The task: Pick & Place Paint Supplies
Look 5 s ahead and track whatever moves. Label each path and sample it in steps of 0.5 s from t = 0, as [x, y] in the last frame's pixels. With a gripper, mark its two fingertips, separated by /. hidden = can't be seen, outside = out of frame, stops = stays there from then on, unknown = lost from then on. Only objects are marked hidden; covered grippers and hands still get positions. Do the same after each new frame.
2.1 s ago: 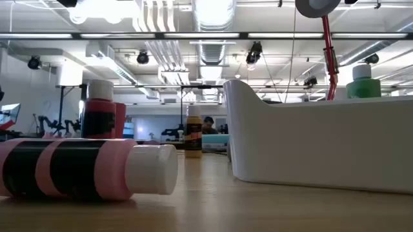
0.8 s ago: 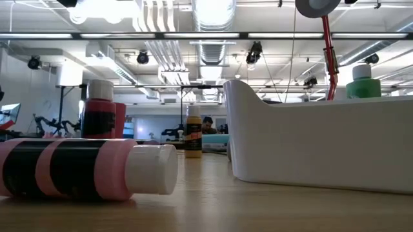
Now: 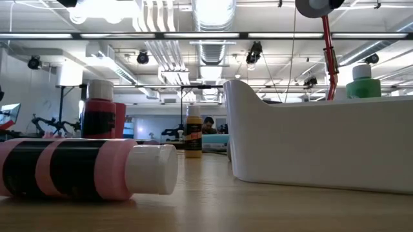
robot's right gripper: outside [295, 27]/[293, 32] [292, 65]/[292, 66] [298, 97]/[297, 96] [303, 122]/[301, 121] [303, 133]/[302, 131] [305, 138]/[304, 137] [309, 156]/[307, 154] [307, 150]/[307, 150] [300, 124]/[300, 124] [277, 78]/[277, 78]

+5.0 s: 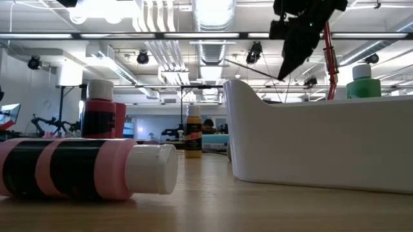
thin black paintbrush: [254, 70] [242, 56] [227, 40] [218, 39] [211, 41] [210, 42] [211, 42] [210, 40] [205, 36] [198, 32] [190, 30]
robot's left gripper: outside outside outside outside [138, 14]/[138, 11] [160, 45]/[160, 43] [182, 48]/[182, 38] [197, 50]/[197, 39] [204, 44]/[204, 33] [208, 39]/[207, 28] [208, 38]/[207, 27]
robot's right gripper: [277, 79]/[277, 79] [266, 67]/[266, 67] [250, 49]/[250, 49] [238, 53]/[238, 53] [236, 51]/[236, 51] [235, 49]/[235, 49] [237, 49]/[237, 49] [236, 48]/[236, 48] [233, 43]/[233, 43] [222, 39]/[222, 39] [216, 36]/[216, 36]

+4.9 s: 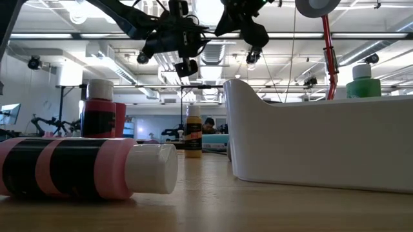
thin black paintbrush: [191, 29] [188, 34] [187, 32] [178, 39] [168, 46] [147, 46] [133, 70] [120, 74] [110, 84] [109, 94] [111, 101]
robot's left gripper: [208, 39]/[207, 28] [208, 36]/[207, 27] [207, 32]/[207, 31] [207, 33]/[206, 32] [187, 37]/[187, 37] [153, 40]/[153, 40] [143, 60]/[143, 60] [127, 65]/[128, 65] [119, 72]/[119, 72] [120, 79]/[120, 79] [121, 86]/[122, 86]
robot's right gripper: [217, 35]/[217, 35] [213, 40]/[213, 40] [213, 34]/[213, 34] [232, 32]/[233, 26] [261, 39]/[266, 36] [262, 56]/[266, 53] [252, 50]/[259, 48] [252, 49]/[258, 47] stops

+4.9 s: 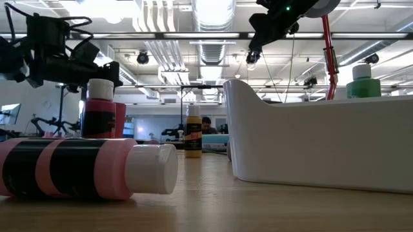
thin black paintbrush: [111, 100] [112, 108] [114, 115] [114, 123] stops
robot's left gripper: [122, 85]/[122, 85] [121, 92]/[122, 92] [122, 98]/[123, 98] [121, 99]/[125, 98] [136, 67]/[141, 65] [158, 54]/[160, 50] [171, 69]/[171, 68] [180, 94]/[177, 94] [183, 114]/[180, 115] [186, 112]/[190, 110] [189, 109]/[195, 107]

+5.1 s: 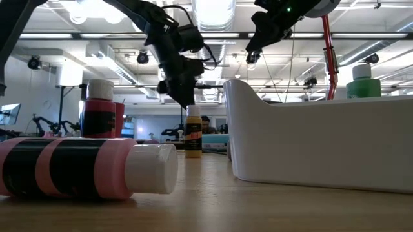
thin dark paintbrush: [203, 151] [203, 151] [203, 151] [203, 151] [203, 151] [203, 151] [203, 151] [203, 151] [197, 123] [172, 76] [145, 51]
robot's left gripper: [187, 110]/[190, 109] [185, 114]/[180, 115] [185, 128]/[181, 129] [186, 139]/[182, 140] [189, 139]/[184, 141] [187, 146]/[183, 147] [189, 147]/[186, 148] [186, 152]/[186, 152] [191, 126]/[190, 126] [163, 72]/[162, 72] [115, 43]/[114, 43]
robot's right gripper: [247, 50]/[251, 50] [247, 51]/[252, 51] [247, 51]/[252, 51] [248, 53]/[253, 53] [248, 54]/[253, 53] [248, 54]/[253, 53] [248, 54]/[253, 53] [249, 54]/[253, 53] [249, 54]/[253, 53] [252, 56]/[257, 55] [252, 56]/[258, 55]

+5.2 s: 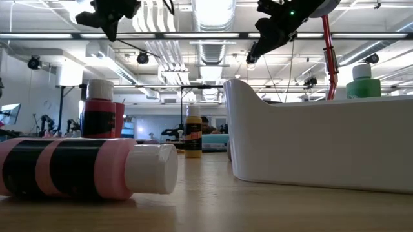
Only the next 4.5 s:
thin dark paintbrush: [135, 48] [113, 58] [103, 69] [109, 84] [115, 99] [116, 109] [115, 121] stops
robot's left gripper: [113, 40]/[113, 40] [106, 42]/[105, 42] [99, 55]/[99, 55] [110, 69]/[110, 69] [114, 80]/[113, 80] [109, 85]/[107, 85] [110, 83]/[107, 83] [113, 63]/[112, 64] [157, 63]/[158, 63] [184, 78]/[186, 78]

